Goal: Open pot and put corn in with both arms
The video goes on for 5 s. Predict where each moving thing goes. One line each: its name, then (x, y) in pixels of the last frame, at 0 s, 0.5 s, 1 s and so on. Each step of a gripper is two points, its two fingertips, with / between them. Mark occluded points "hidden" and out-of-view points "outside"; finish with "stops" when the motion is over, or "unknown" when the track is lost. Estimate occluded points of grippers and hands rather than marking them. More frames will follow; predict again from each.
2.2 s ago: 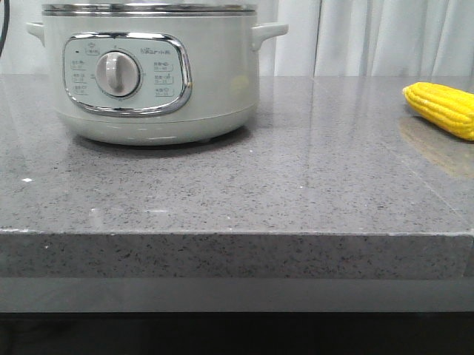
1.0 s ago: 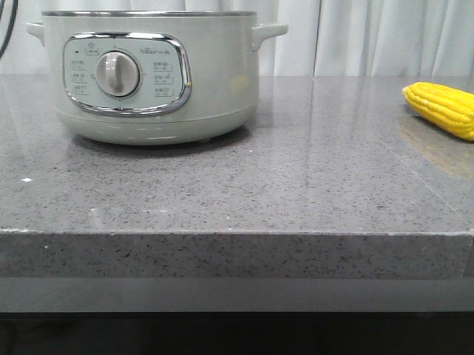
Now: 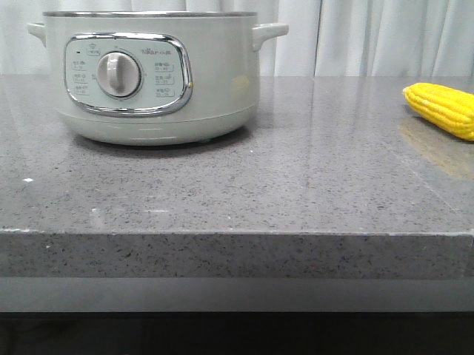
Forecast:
yellow corn cob: (447, 111) (447, 111) (447, 111) (447, 111) (447, 111) (447, 111) hidden hidden hidden hidden (195, 2)
robot's right gripper: outside outside outside outside (445, 88)/outside (434, 108)/outside (454, 101)/outside outside outside outside outside

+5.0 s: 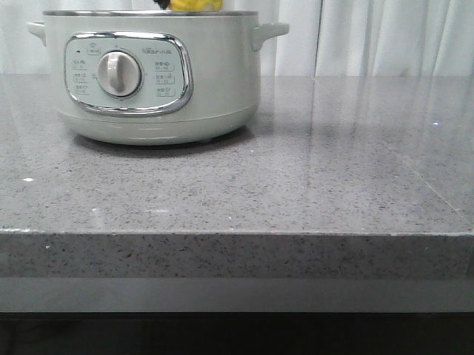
robot's right gripper: outside (176, 13)/(209, 18) outside outside outside outside stops

